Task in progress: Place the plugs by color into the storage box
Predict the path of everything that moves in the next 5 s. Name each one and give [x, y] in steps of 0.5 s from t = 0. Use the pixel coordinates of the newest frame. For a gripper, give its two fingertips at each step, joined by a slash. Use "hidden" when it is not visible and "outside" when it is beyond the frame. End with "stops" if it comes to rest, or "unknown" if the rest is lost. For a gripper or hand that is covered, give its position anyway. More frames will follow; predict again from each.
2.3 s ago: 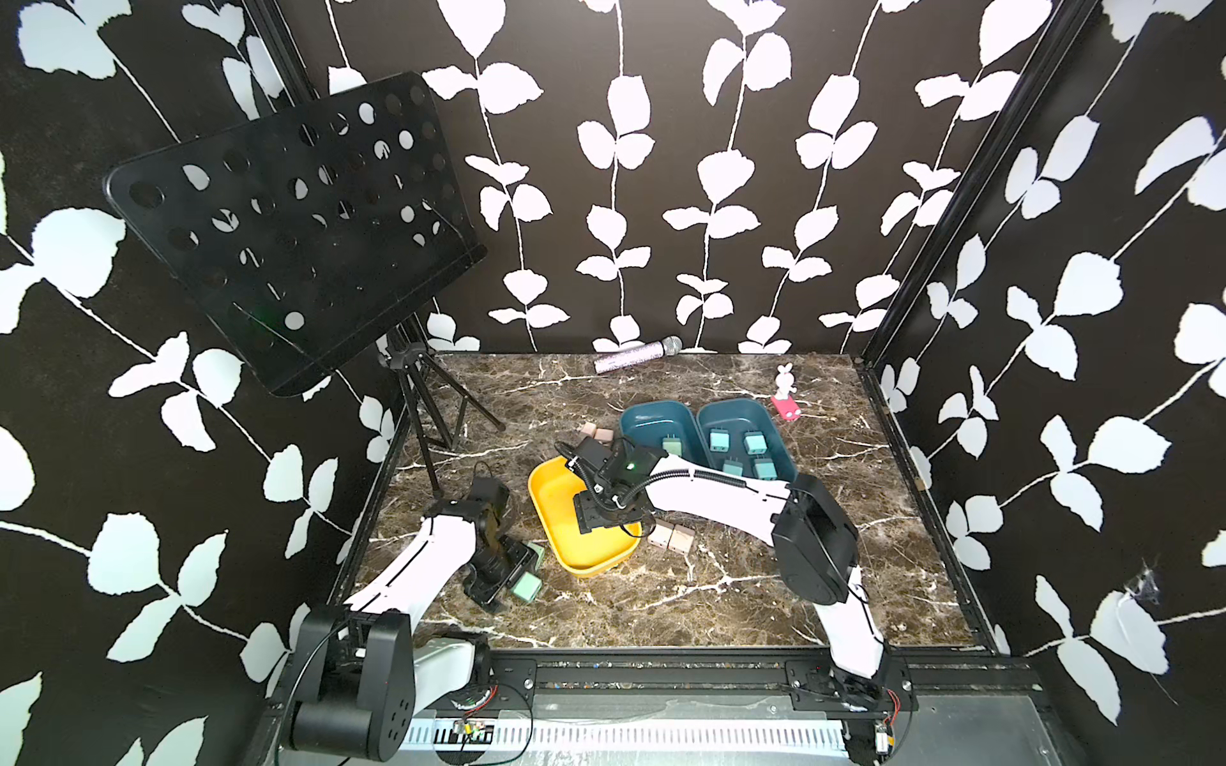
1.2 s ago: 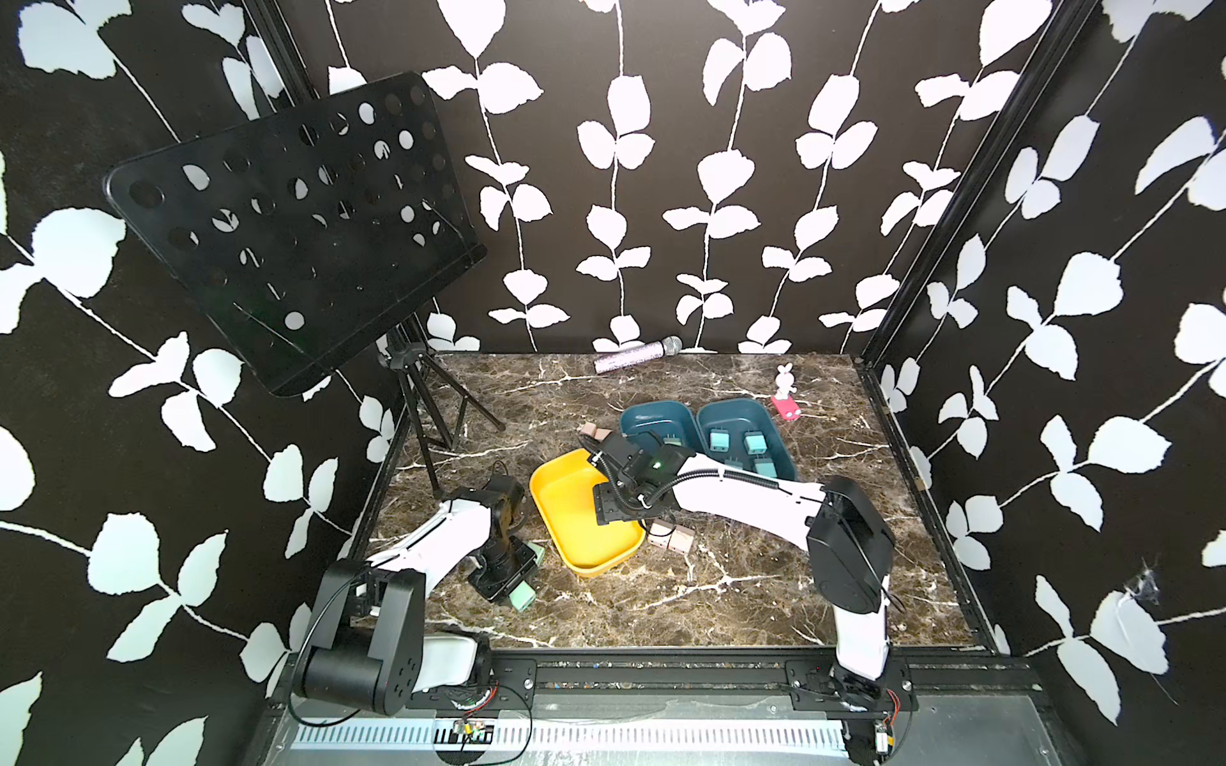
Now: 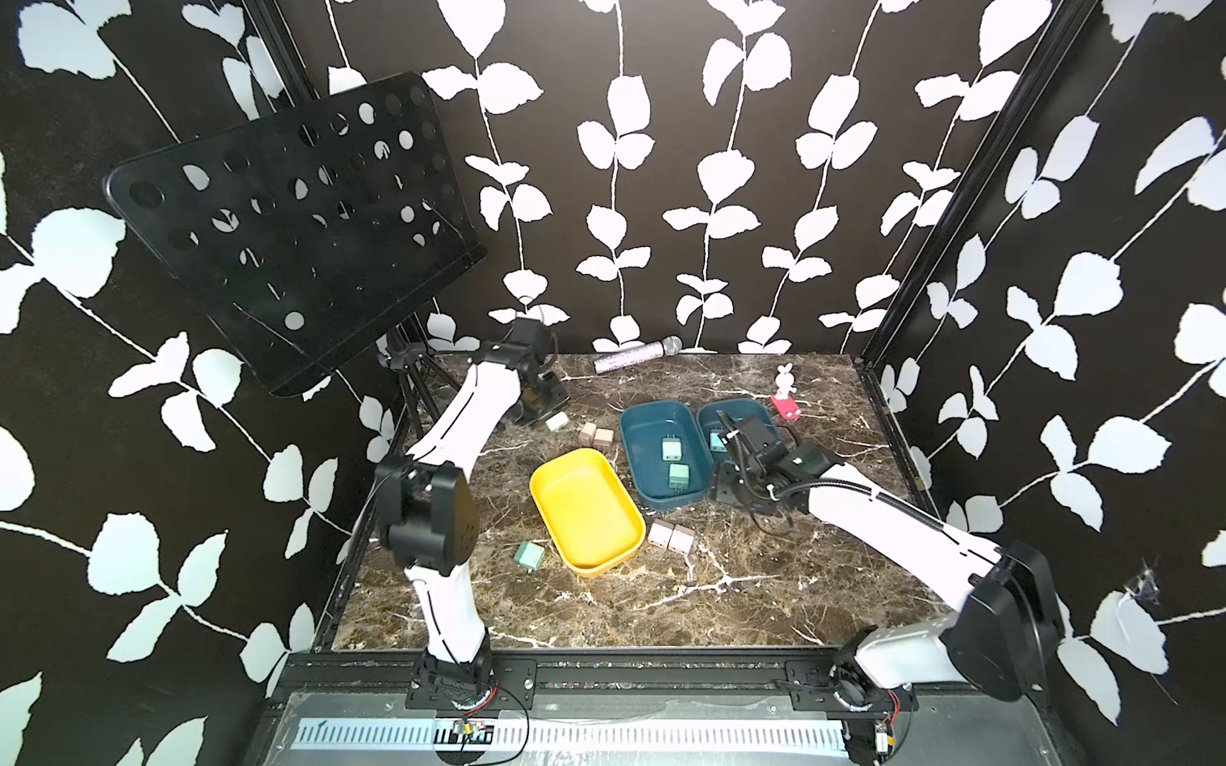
green plug: [557, 421] [638, 431] [640, 452] stops
robot's left gripper: [547, 421]/[563, 411] [627, 427]/[644, 422] [632, 449]/[649, 446] [631, 451]/[656, 449] [591, 420]/[622, 405] [505, 536]/[534, 510] [515, 555]/[538, 526] [518, 557]/[538, 528] [517, 570]/[536, 541] stops
robot's right gripper: [709, 489]/[742, 498] [715, 494]/[748, 504] [720, 501]/[753, 511] [725, 503]/[759, 514] [714, 500]/[747, 511] [679, 506]/[711, 514] [666, 502]/[698, 509] [667, 504]/[699, 511] [672, 509]/[705, 518] stops

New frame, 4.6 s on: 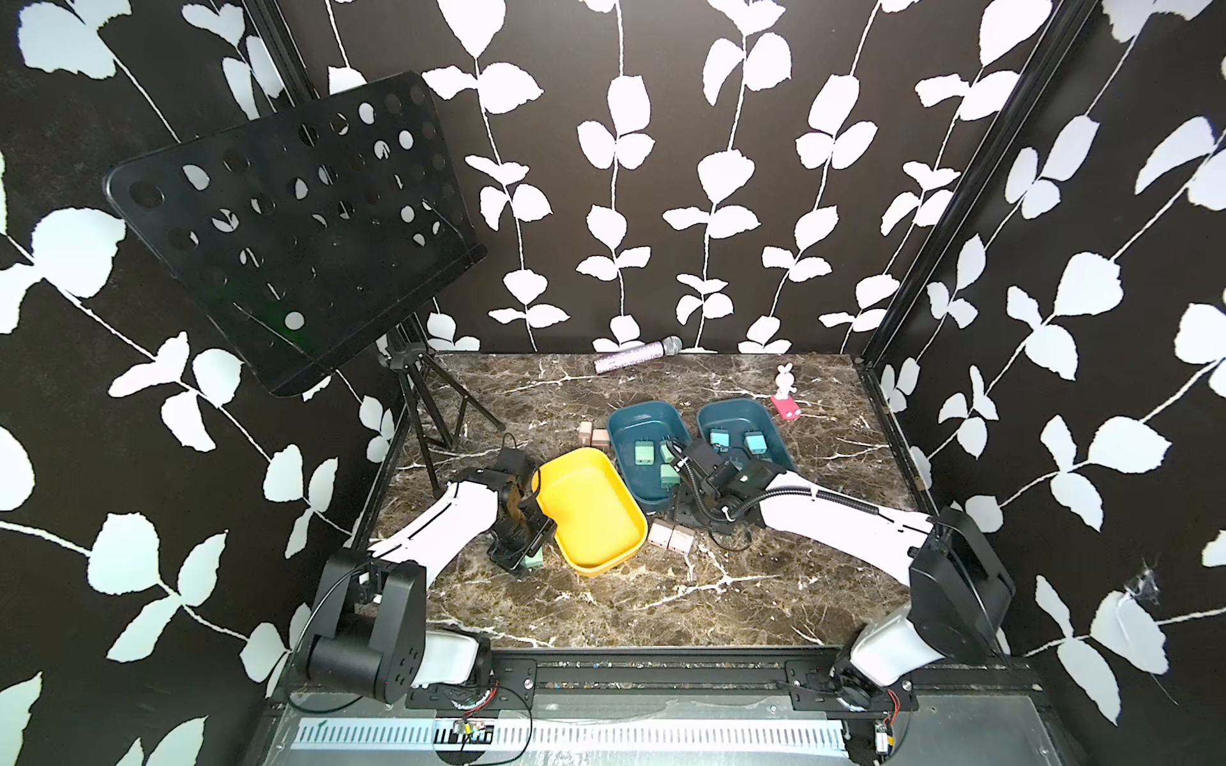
green plug: [531, 555] [531, 552] [531, 553] [527, 548] [519, 529] [559, 486] [618, 456] [646, 475] stops
robot's left gripper: [530, 573]/[549, 544] [521, 567]/[542, 541] [516, 552]/[539, 530] [520, 571]/[539, 552] [511, 559]/[528, 547] [519, 448]/[537, 438] [625, 461]/[642, 456] [638, 480]/[655, 477] [631, 483]/[658, 480] [604, 427]/[635, 418] [508, 508]/[540, 492]
robot's right gripper: [670, 511]/[702, 520] [672, 512]/[704, 521] [673, 514]/[706, 523] [672, 520]/[705, 528] [675, 523]/[708, 531] [694, 504]/[727, 515] [726, 512]/[758, 527] [737, 522]/[769, 539] [736, 521]/[768, 538] [691, 480]/[724, 491] [605, 442]/[635, 447]

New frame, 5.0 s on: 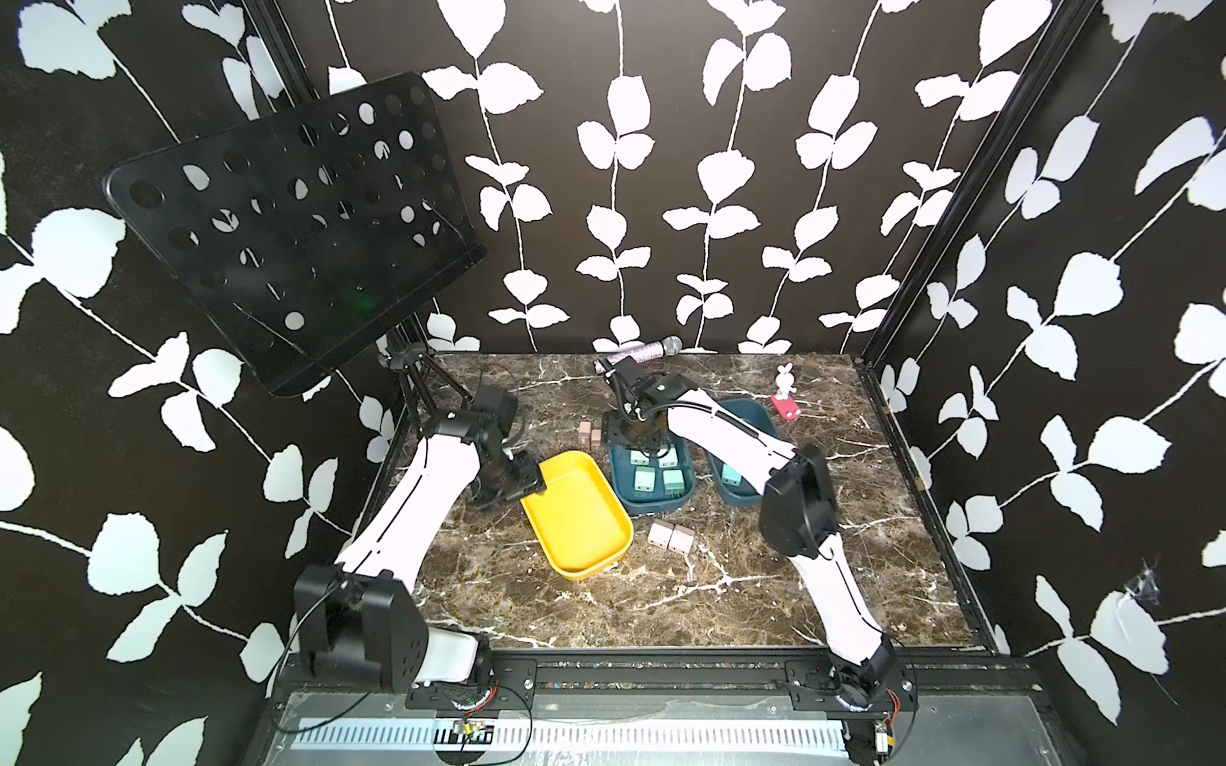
yellow tray: [575, 515] [577, 515] [577, 515] [533, 527] [538, 524] [548, 519] [550, 519] [551, 519] [575, 516] [597, 511] [613, 511]
teal tray: [651, 460] [653, 460] [665, 460] [672, 460] [717, 462] [730, 462] stops
teal tray: [747, 452] [747, 452] [747, 452] [755, 452] [793, 450] [805, 450] stops
green plug: [640, 454] [640, 454] [649, 454] hidden hidden hidden [701, 454] [701, 454] [701, 454] hidden hidden
green plug: [646, 479] [646, 479] [659, 481] [666, 481] [706, 483] [718, 483] hidden hidden hidden hidden [718, 483]
pink plug: [661, 534] [661, 534] [661, 534] [661, 534] [661, 534] [660, 534] [656, 534] [654, 534] [656, 533] [654, 510] [616, 479]
robot's left gripper: [508, 508]/[540, 492] [512, 530]/[544, 516] [510, 532]/[534, 524] [472, 538]/[497, 528] [490, 533]/[513, 522] [506, 523]/[528, 512] [506, 523]/[529, 512] [508, 524]/[530, 513] [536, 526]/[557, 515] [567, 518]/[588, 511] [523, 476]/[550, 461]
robot's right gripper: [605, 442]/[635, 447] [652, 467]/[679, 472] [636, 440]/[665, 446] [616, 462]/[646, 466] [682, 463]/[712, 470] [649, 518]/[683, 524] [638, 534]/[670, 545] [640, 529]/[669, 538] [649, 533]/[666, 536] [646, 489]/[665, 491] [605, 474]/[622, 476]

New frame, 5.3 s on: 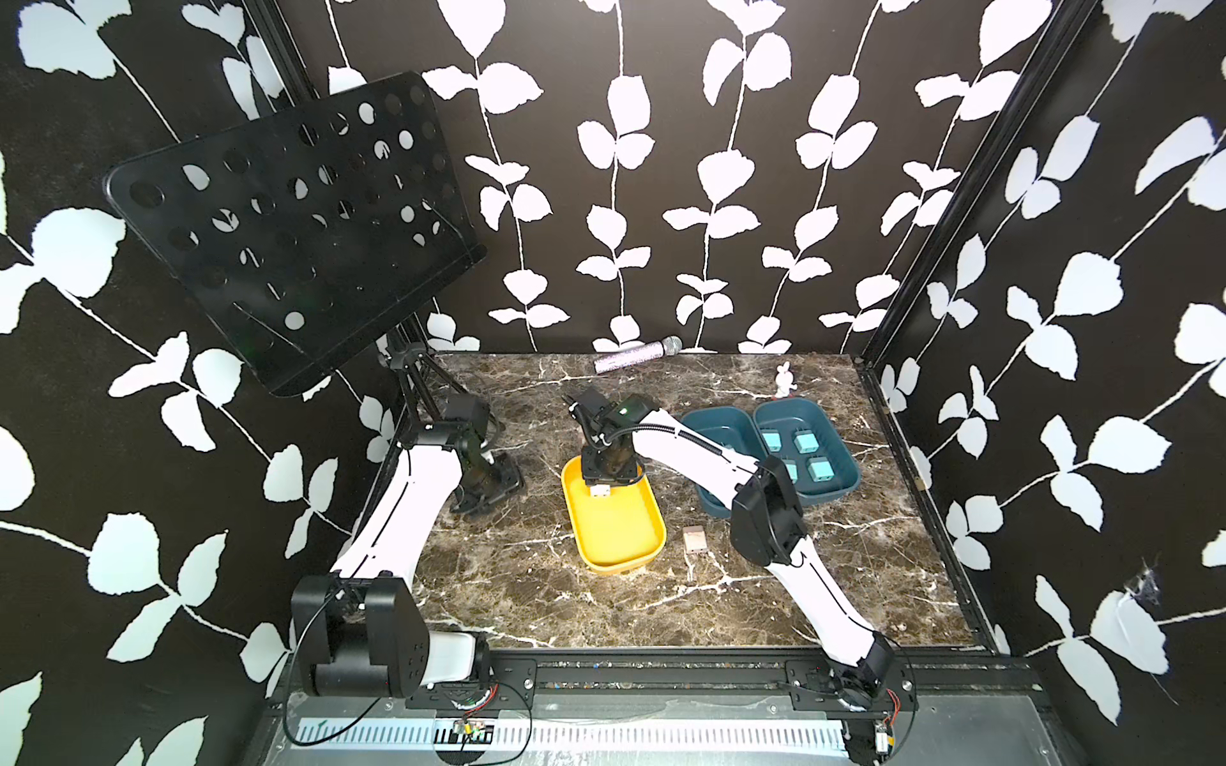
pink plug: [693, 540] [693, 540] [693, 540] [693, 540] [693, 541] [693, 536] [628, 481] stops
robot's right gripper: [589, 485]/[606, 486] [579, 492]/[607, 494] [658, 469]/[691, 477] [679, 531]/[712, 537] [681, 533]/[700, 536] [684, 527]/[702, 530] [613, 469]/[631, 470] [611, 484]/[627, 482] [615, 486]/[631, 484] stops

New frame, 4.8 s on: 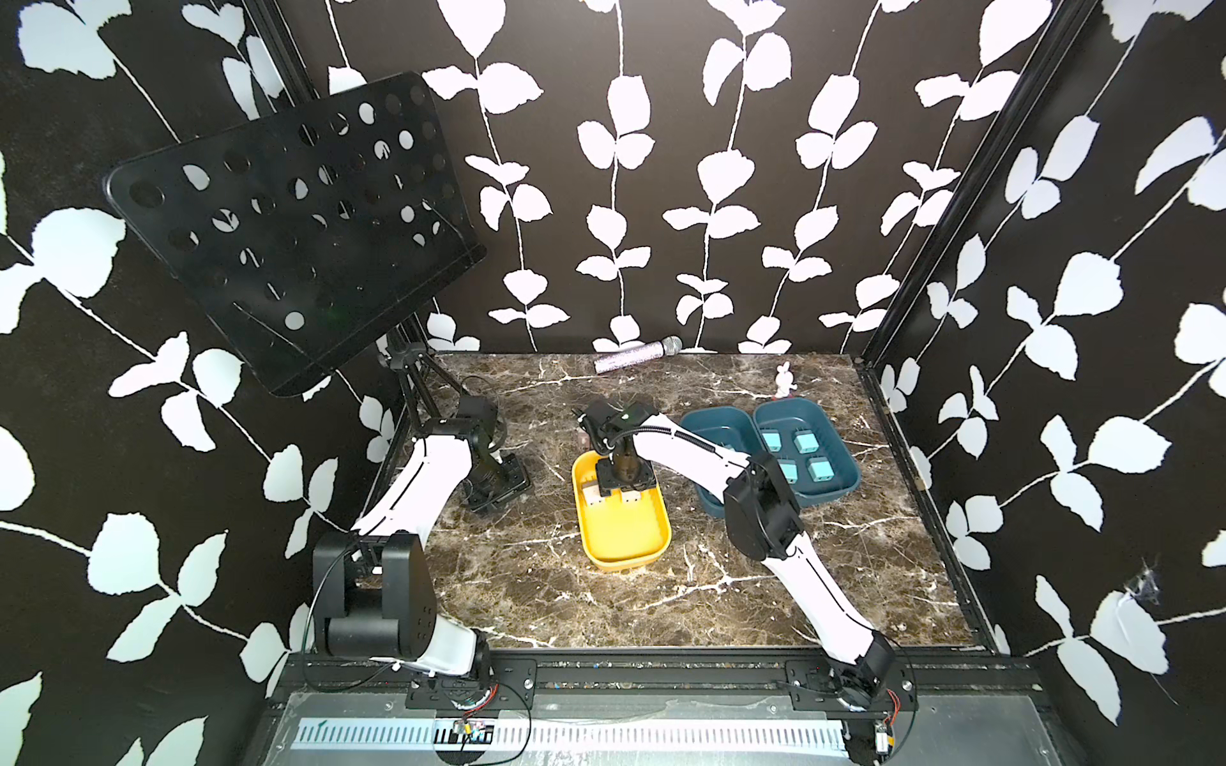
yellow tray: [621, 507] [621, 507] [624, 511] [633, 519] [640, 525] stops
pink plug: [584, 433] [584, 433] [584, 433] [584, 433] [584, 433] [581, 434] [576, 435] [575, 443] [585, 470] [610, 517] [616, 536]
robot's left gripper: [505, 511]/[532, 494] [507, 502]/[533, 487] [507, 502]/[534, 486] [528, 463]/[556, 450] [569, 427]/[599, 419] [567, 435]/[589, 431] [573, 433]/[583, 432] [566, 425]/[577, 423] [591, 484]/[603, 482] [611, 519]/[623, 517] [610, 531]/[621, 529]
robot's right gripper: [610, 493]/[639, 490] [622, 461]/[655, 461] [649, 517]/[668, 517] [685, 560]/[705, 561] [683, 545]/[716, 550] [681, 546]/[714, 551] [675, 548]/[708, 552] [674, 546]/[708, 550] [667, 537]/[699, 543] [674, 546]/[705, 554] [679, 548]/[710, 558]

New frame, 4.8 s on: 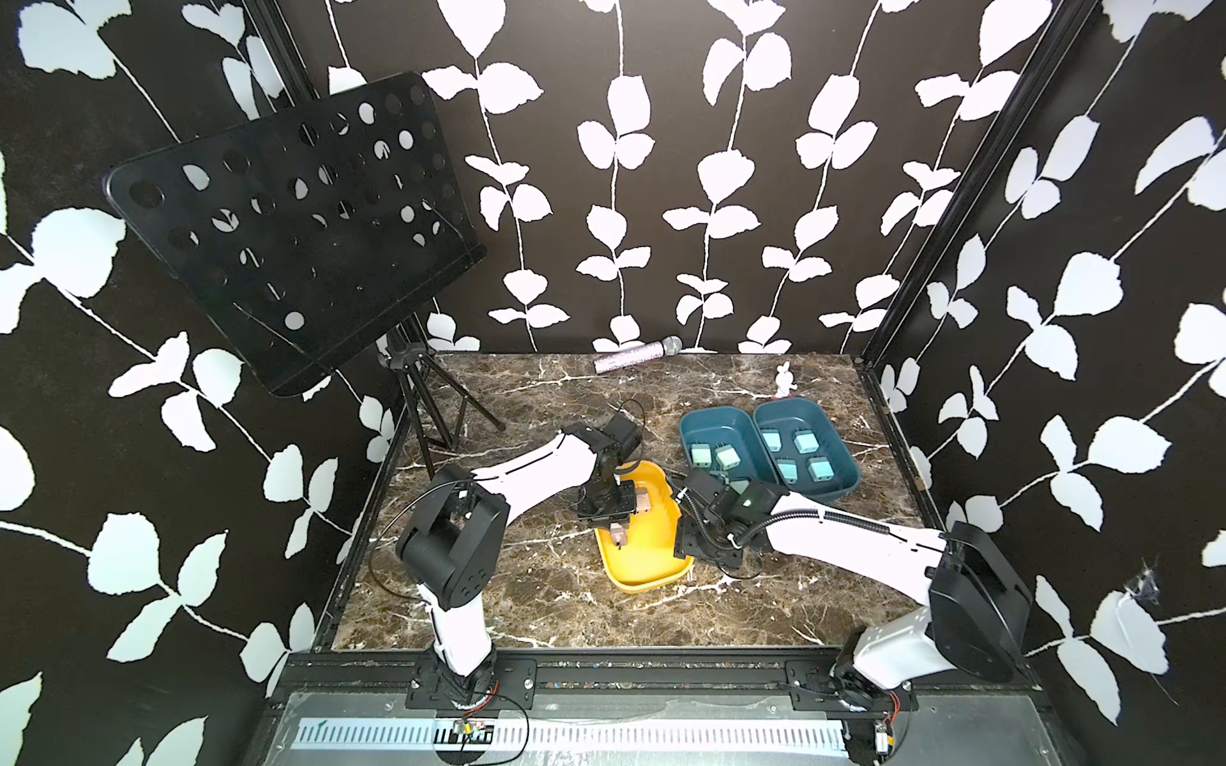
pink plug: hidden hidden hidden [600, 437] [600, 437] [599, 437] [594, 440] [592, 442] [593, 445] [618, 484] [636, 538]
robot's left gripper: [613, 527]/[624, 525] [609, 537]/[623, 537] [606, 521]/[632, 521] [592, 431]/[625, 429] [580, 439]/[615, 437] [580, 434]/[613, 432] [582, 440]/[605, 440] [584, 440]/[599, 440] [582, 433]/[599, 432] [615, 484]/[634, 483] [631, 538]/[650, 539]
robot's right gripper: [678, 547]/[710, 557] [677, 548]/[709, 558] [673, 545]/[704, 555] [672, 536]/[704, 545] [675, 538]/[707, 548] [677, 540]/[710, 550] [677, 541]/[710, 551] [671, 537]/[703, 546] [669, 536]/[701, 546] [679, 532]/[711, 543] [708, 521]/[739, 536]

